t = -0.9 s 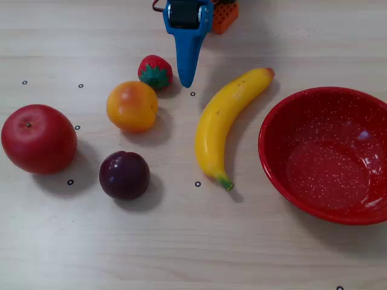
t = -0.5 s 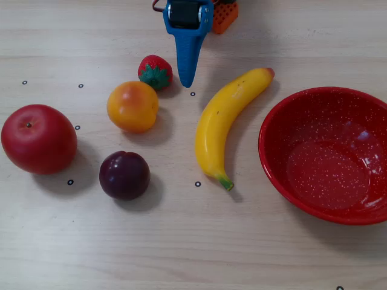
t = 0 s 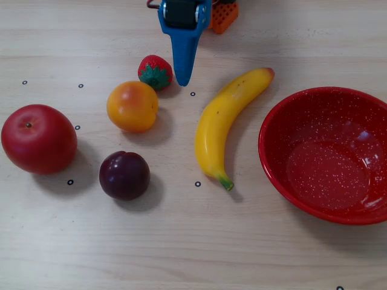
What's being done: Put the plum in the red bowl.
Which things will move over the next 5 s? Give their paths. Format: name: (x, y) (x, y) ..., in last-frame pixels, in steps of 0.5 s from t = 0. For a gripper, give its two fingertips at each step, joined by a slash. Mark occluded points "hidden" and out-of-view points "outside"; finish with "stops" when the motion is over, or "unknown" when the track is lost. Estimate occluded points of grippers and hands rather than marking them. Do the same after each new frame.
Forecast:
dark purple plum: (125, 175) (125, 175) (125, 175) (125, 175) (125, 175) (125, 175) (125, 175) (125, 175) (138, 146) (152, 118) (166, 89)
blue robot gripper: (183, 85)/(184, 82) (163, 83)/(164, 80) (149, 127)/(150, 104) (135, 171)/(137, 129) (122, 207)/(125, 150) (115, 214)/(121, 155) (119, 213)/(125, 155) (119, 210)/(125, 155) (135, 180)/(139, 127) (151, 150)/(153, 99) (167, 121)/(166, 71)

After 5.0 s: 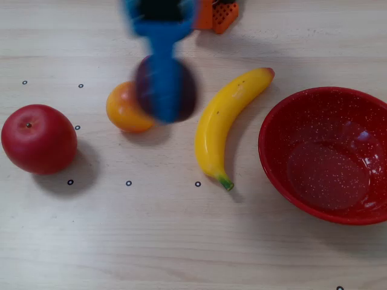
dark purple plum: (166, 89) (322, 54) (339, 119) (328, 179) (329, 150) (334, 156) (336, 159) stops
blue robot gripper: (167, 121)/(166, 71) (352, 80)/(298, 41) (375, 143)/(318, 103) (386, 134)/(336, 111) (330, 67)/(326, 65) outside outside (184, 61)/(185, 58) (183, 81)/(183, 77) (184, 87)/(185, 84) (185, 87)/(186, 84)

